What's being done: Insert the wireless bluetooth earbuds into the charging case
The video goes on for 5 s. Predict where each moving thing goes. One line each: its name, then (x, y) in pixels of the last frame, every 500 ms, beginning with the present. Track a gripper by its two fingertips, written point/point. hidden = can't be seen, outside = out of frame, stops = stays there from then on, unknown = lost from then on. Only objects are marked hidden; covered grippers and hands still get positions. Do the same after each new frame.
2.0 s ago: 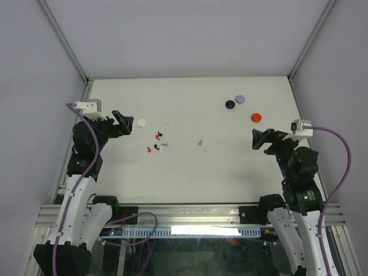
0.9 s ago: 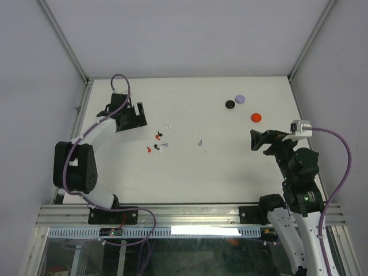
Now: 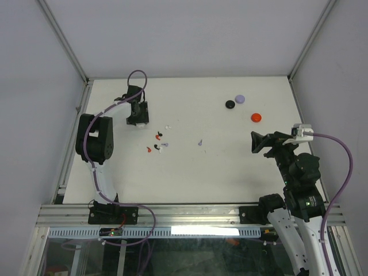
white round charging case: (141, 124) (145, 128) hidden hidden hidden (192, 127) (193, 127) (197, 123) (194, 125) (189, 131) (189, 133)
robot's left gripper: (136, 124)/(146, 123) (143, 128)/(152, 127) (160, 125)/(169, 125) (176, 128)/(184, 124) (188, 127)/(194, 123) (190, 126)/(196, 122) (191, 127)/(197, 123) (177, 120)/(190, 120) (181, 123)/(187, 132) (187, 128)/(188, 134) (188, 131)/(188, 134)
robot's right gripper: (252, 132)/(275, 132) (249, 133)/(271, 132) (228, 137)/(244, 134) (203, 145)/(215, 135) (187, 142)/(198, 132) (190, 131)/(198, 126) (191, 128)/(195, 125) (196, 125)/(199, 124) (194, 128)/(196, 126) (189, 134)/(190, 131) (189, 137)/(190, 133)

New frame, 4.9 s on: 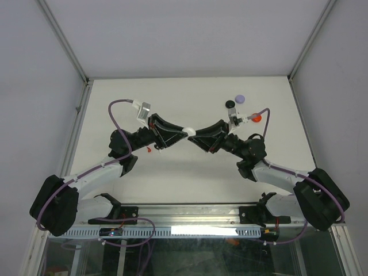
white round charging case: (189, 132) (190, 134) (191, 139) (191, 141) (191, 143) (190, 145) (191, 146) (191, 148) (192, 149) stops
robot's left gripper: (187, 130)/(188, 133) (188, 131)/(189, 134) (190, 136)/(191, 140) (190, 140)/(191, 144) (188, 136)/(191, 145) (187, 135)/(191, 147) (186, 137)/(191, 147) (185, 135)/(190, 145) (183, 132)/(190, 141) (182, 129)/(190, 138) (187, 143)/(192, 154)
robot's right gripper: (189, 136)/(189, 132) (193, 138)/(195, 129) (191, 145)/(191, 138) (190, 147)/(190, 143) (189, 149)/(189, 145) (189, 150)/(188, 146) (190, 150)/(190, 146) (191, 153)/(191, 149) stops

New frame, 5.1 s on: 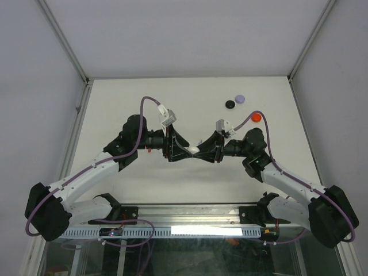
white round charging case: (193, 151) (194, 151) (194, 152) (194, 152) (194, 151) (194, 152) (194, 153) (194, 150) (200, 145) stops
robot's left gripper: (189, 144)/(193, 154) (193, 151)/(194, 153) (193, 150)/(193, 153) (192, 148)/(193, 151) (190, 143)/(194, 151) (189, 140)/(193, 148) (187, 136)/(192, 145) (178, 132)/(188, 141) (163, 132)/(178, 133) (160, 123)/(175, 122) (159, 126)/(173, 127)
robot's right gripper: (192, 154)/(192, 150) (192, 156)/(192, 152) (192, 157)/(192, 150) (192, 156)/(192, 153) (192, 157)/(192, 153) (193, 156)/(192, 153) (193, 159)/(192, 155) (194, 156)/(194, 152) (198, 150)/(200, 147) stops

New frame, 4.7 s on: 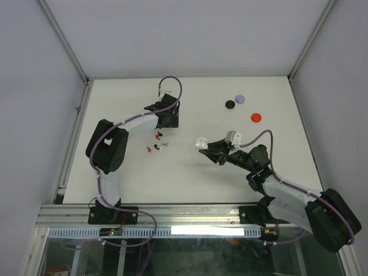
white round charging case: (201, 143) (201, 144) (201, 144) (201, 145) (200, 145) (200, 145) (195, 142) (193, 134) (194, 128) stops
robot's left gripper: (159, 124)/(173, 124) (159, 127)/(172, 128) (159, 128)/(167, 128) (157, 127)/(164, 127) (161, 125)/(166, 125) (163, 125)/(165, 125) (161, 128)/(164, 128) (170, 117)/(172, 117) (181, 118)/(184, 119) (190, 119)/(192, 121) (192, 120)/(195, 121)
robot's right gripper: (200, 148)/(201, 145) (199, 149)/(201, 145) (199, 150)/(201, 146) (199, 150)/(200, 147) (199, 151)/(200, 147) (198, 151)/(200, 147) (193, 149)/(195, 145) (191, 140)/(193, 136) (192, 132)/(194, 129) stops

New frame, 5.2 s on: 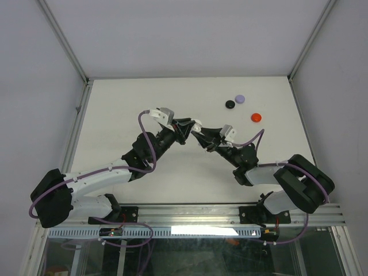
white round charging case: (196, 126) (197, 125) (197, 126) (199, 125) (202, 126) (207, 129) (209, 132) stops
white earbud: hidden hidden hidden hidden (201, 128) (206, 131) (208, 134) stops
robot's left gripper: (192, 119)/(194, 121) (194, 122)/(196, 123) (193, 123)/(198, 125) (190, 125)/(198, 129) (187, 127)/(198, 132) (167, 132)/(179, 132) (157, 146)/(165, 145) (158, 145)/(164, 145) (158, 146)/(164, 146) (158, 147)/(165, 147) (159, 146)/(167, 147)
robot's right gripper: (193, 129)/(195, 126) (193, 129)/(196, 126) (194, 130)/(196, 127) (195, 130)/(198, 127) (198, 128)/(201, 125) (204, 133)/(207, 130) (206, 136)/(208, 134) stops

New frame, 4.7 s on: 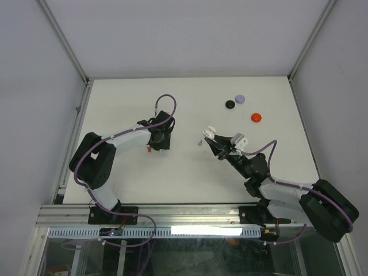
white round charging case: (209, 132) (209, 132) (209, 132) (208, 134) (203, 131) (199, 129) (197, 128) (198, 128) (198, 128) (198, 128) (198, 131)
white earbud: (208, 134) (208, 134) (208, 134) (207, 135) (202, 133) (198, 130) (196, 130) hidden hidden hidden (197, 133)
white earbud: (161, 150) (162, 150) (162, 150) (161, 150) hidden hidden hidden hidden hidden hidden (199, 133)
robot's left gripper: (159, 148)/(166, 148) (159, 147)/(165, 148) (160, 147)/(164, 147) (161, 148)/(163, 148) (168, 132)/(171, 132) (181, 121)/(183, 122) (192, 121)/(195, 123) (199, 124)/(201, 126) (199, 124)/(202, 127) (196, 125)/(205, 132) (183, 115)/(195, 125)
robot's right gripper: (206, 136)/(209, 133) (206, 136)/(209, 134) (206, 136)/(209, 134) (205, 138)/(208, 135) (201, 136)/(203, 133) (195, 133)/(198, 130) (194, 133)/(197, 130) (194, 133)/(196, 130) (194, 133)/(197, 130) (194, 133)/(197, 130) (195, 136)/(197, 132)

